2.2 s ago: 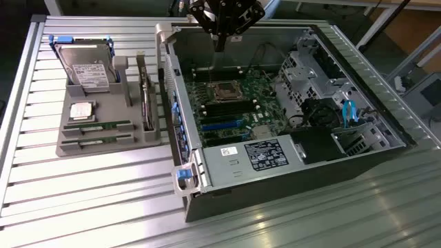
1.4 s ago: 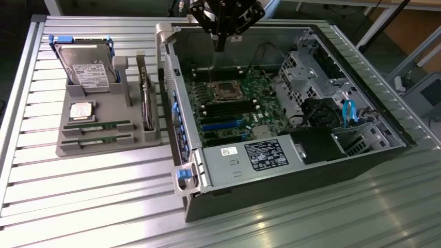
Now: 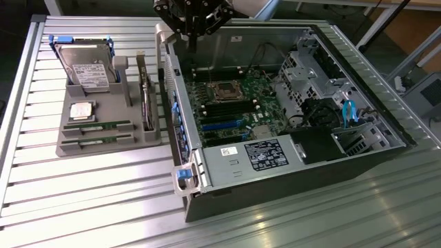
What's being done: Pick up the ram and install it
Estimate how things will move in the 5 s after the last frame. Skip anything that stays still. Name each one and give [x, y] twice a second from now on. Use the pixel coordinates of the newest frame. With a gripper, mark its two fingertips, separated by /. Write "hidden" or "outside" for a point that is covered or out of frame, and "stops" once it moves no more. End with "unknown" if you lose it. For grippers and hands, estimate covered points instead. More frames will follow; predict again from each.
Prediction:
gripper: [191, 50]/[191, 50] [172, 51]/[172, 51] [154, 51]/[154, 51] [141, 51]/[141, 51] [121, 52]/[121, 52] [100, 53]/[100, 53] [85, 54]/[85, 54] [85, 54]/[85, 54] [84, 58]/[84, 58] stops

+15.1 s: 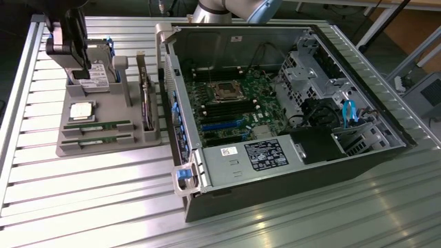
gripper: [84, 68]/[83, 76] [86, 73]/[85, 81] [89, 81]/[88, 88] [92, 89]/[91, 97] [95, 97]/[94, 104] [94, 102]/[94, 109] [93, 109]/[92, 117] [94, 111]/[93, 120] [97, 119]/[96, 127] [99, 124]/[98, 132] [100, 128]/[99, 136]

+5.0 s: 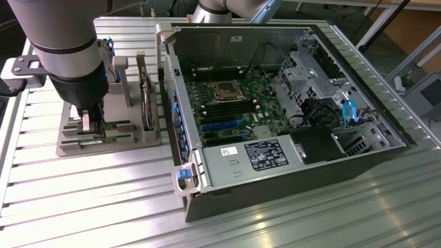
gripper: [100, 128]/[99, 136] [100, 129]/[100, 137] [101, 131]/[100, 139] [102, 133]/[101, 141] [103, 134]/[102, 142] [107, 133]/[107, 141] [108, 133]/[107, 141] [108, 133]/[107, 141] [107, 134]/[107, 140] stops

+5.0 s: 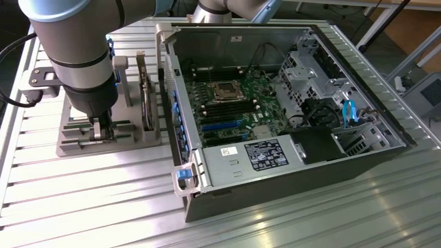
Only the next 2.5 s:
green RAM stick: [97, 142] [96, 138] [94, 133] [88, 121] [82, 107] [76, 94]
gripper: [107, 137]/[107, 137] [106, 133]/[106, 133] [104, 125]/[104, 126] [100, 112]/[100, 112] [96, 98]/[96, 98] [92, 85]/[92, 85]

